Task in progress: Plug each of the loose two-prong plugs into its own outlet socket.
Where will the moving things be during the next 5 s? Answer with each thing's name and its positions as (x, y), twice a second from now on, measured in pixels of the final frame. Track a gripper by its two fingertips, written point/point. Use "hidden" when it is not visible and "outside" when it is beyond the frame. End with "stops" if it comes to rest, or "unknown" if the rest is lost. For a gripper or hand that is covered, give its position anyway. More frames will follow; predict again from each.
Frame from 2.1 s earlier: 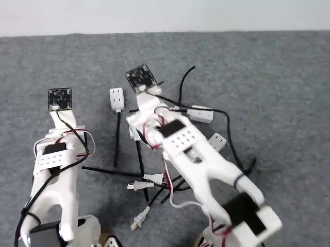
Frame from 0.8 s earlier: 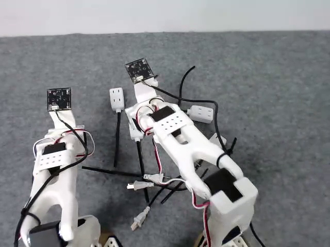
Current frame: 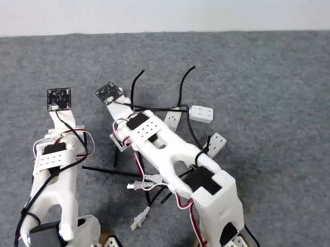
white outlet socket with black cord: (139, 156) (162, 148) (190, 136) hidden hidden hidden hidden hidden hidden hidden hidden
white two-prong plug with black cord: (134, 103) (153, 87) (178, 64) hidden hidden hidden hidden hidden hidden hidden hidden
white outlet socket with black cord: (177, 104) hidden hidden (177, 104) (177, 104) (177, 104) (177, 104) (177, 104) (178, 105) (175, 106) (167, 106)
white two-prong plug with black cord: (130, 174) (141, 183) (153, 194) stops
white two-prong plug with black cord: (164, 184) (166, 189) (168, 196) stops
left gripper: (73, 140)/(79, 140) (72, 140)/(78, 140) (71, 140)/(77, 140) (71, 140)/(78, 140) (72, 140)/(78, 140) (107, 141)/(115, 144) (138, 121)/(151, 128) (160, 113)/(176, 123) (163, 116)/(178, 123) (162, 118)/(175, 122) (155, 118)/(168, 122)
right gripper: (129, 123)/(137, 120) (147, 114)/(155, 110) (170, 100)/(178, 97) outside outside outside (297, 154)/(307, 158) (275, 150)/(286, 154) stops

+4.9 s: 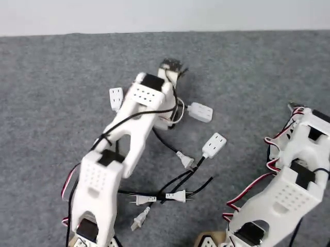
white outlet socket with black cord: (170, 104) (152, 113) (140, 121) (131, 128) (131, 128) (131, 128) (129, 127) (120, 126) (111, 126) (111, 126) (114, 125)
white outlet socket with black cord: (181, 108) (181, 114) (180, 118) (178, 119) (178, 119) (178, 119) (178, 118) (177, 116) stops
left gripper: (159, 115)/(172, 119) (140, 129)/(153, 132) (128, 137)/(141, 140) (122, 143)/(135, 145) (123, 144)/(138, 147) (123, 144)/(138, 147) (119, 142)/(133, 145) (104, 139)/(118, 142) (87, 140)/(102, 142) (91, 136)/(104, 141) (98, 133)/(110, 140)

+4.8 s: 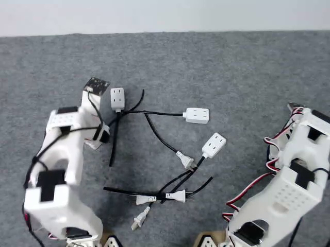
white outlet socket with black cord: (111, 126) (120, 125) (128, 123) (133, 125) (136, 128) (138, 131) stops
left gripper: (93, 133)/(105, 140) (106, 134)/(119, 139) (119, 135)/(133, 137) (117, 140)/(132, 141) (105, 148)/(120, 149) (93, 154)/(107, 155) (80, 153)/(93, 152) (77, 153)/(91, 151) stops
right gripper: (274, 149)/(285, 153) (274, 149)/(285, 153) (274, 149)/(285, 153) (268, 152)/(280, 156) (259, 156)/(271, 160) (241, 159)/(255, 161) (192, 159)/(205, 153) (181, 159)/(192, 151) (180, 160)/(189, 151) (179, 161)/(187, 151) (180, 160)/(186, 152)

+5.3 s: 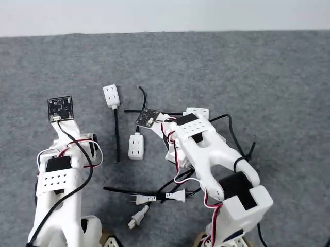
white two-prong plug with black cord: (171, 146) (170, 138) (152, 116) (132, 109) (131, 112) (145, 113) (152, 112) (148, 110) (150, 107) stops
left gripper: (77, 154)/(91, 152) (81, 153)/(94, 152) (92, 149)/(104, 153) (100, 155)/(109, 163) (102, 163)/(110, 172) (91, 158)/(101, 162) (75, 148)/(87, 145) stops
right gripper: (179, 158)/(185, 153) (179, 151)/(185, 145) (162, 139)/(169, 133) (145, 135)/(152, 130) (141, 136)/(147, 130) (143, 134)/(150, 130) (143, 131)/(151, 128) (140, 128)/(148, 126) (140, 126)/(148, 124) stops

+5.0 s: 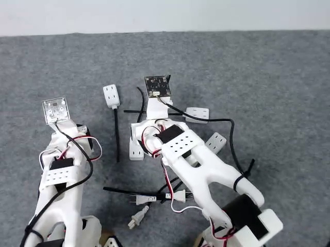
white outlet socket with black cord: (138, 132) (138, 132) (137, 132) (137, 133) (138, 134) (139, 135) (141, 137) (137, 137) (132, 136) (181, 126) (232, 116)
white two-prong plug with black cord: (152, 108) (147, 108) (146, 109) (145, 110) (144, 114) (144, 118) (144, 122) (143, 120) (142, 117) (201, 107) (260, 98)
left gripper: (75, 147)/(86, 143) (75, 147)/(86, 143) (75, 147)/(86, 143) (75, 147)/(86, 143) (75, 147)/(86, 143) (75, 147)/(86, 143) (75, 147)/(86, 143) (74, 147)/(85, 143) (72, 147)/(84, 143) (72, 149)/(84, 145) (79, 152)/(90, 149)
right gripper: (139, 125)/(147, 125) (138, 126)/(146, 125) (137, 128)/(145, 125) (137, 130)/(145, 126) (138, 133)/(145, 129) (139, 135)/(146, 131) (141, 138)/(147, 134) (138, 139)/(145, 134) (135, 139)/(142, 134) (187, 132)/(195, 129) (258, 138)/(267, 138)

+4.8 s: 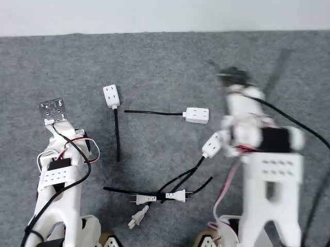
white outlet socket with black cord: (232, 116) hidden hidden hidden hidden (268, 161) stops
white outlet socket with black cord: (200, 161) (200, 161) (200, 161) (200, 161) (200, 161) (200, 161) (200, 161) (200, 161) (196, 158) (185, 149) (157, 154)
white two-prong plug with black cord: (260, 98) hidden hidden hidden hidden (312, 178) stops
white two-prong plug with black cord: (153, 194) (153, 194) (153, 194) (153, 194) (153, 194) (153, 194) (153, 194) (153, 194) (153, 194) (154, 196) (152, 204)
white two-prong plug with black cord: (168, 196) (168, 196) (168, 196) (168, 196) (168, 196) (168, 196) (168, 196) (168, 196) (168, 196) (167, 198) (164, 205)
left gripper: (73, 150)/(84, 147) (88, 154)/(100, 153) (101, 158)/(114, 160) (118, 160)/(130, 164) (140, 158)/(152, 164) (164, 153)/(176, 162) (190, 145)/(203, 155) (203, 138)/(217, 150) (205, 136)/(216, 146) (186, 126)/(199, 131) (153, 135)/(167, 138)
right gripper: (241, 125)/(250, 124) (283, 157)/(292, 159) (315, 181)/(323, 186) (301, 176)/(310, 181) (284, 175)/(294, 179) (274, 173)/(285, 178) stops

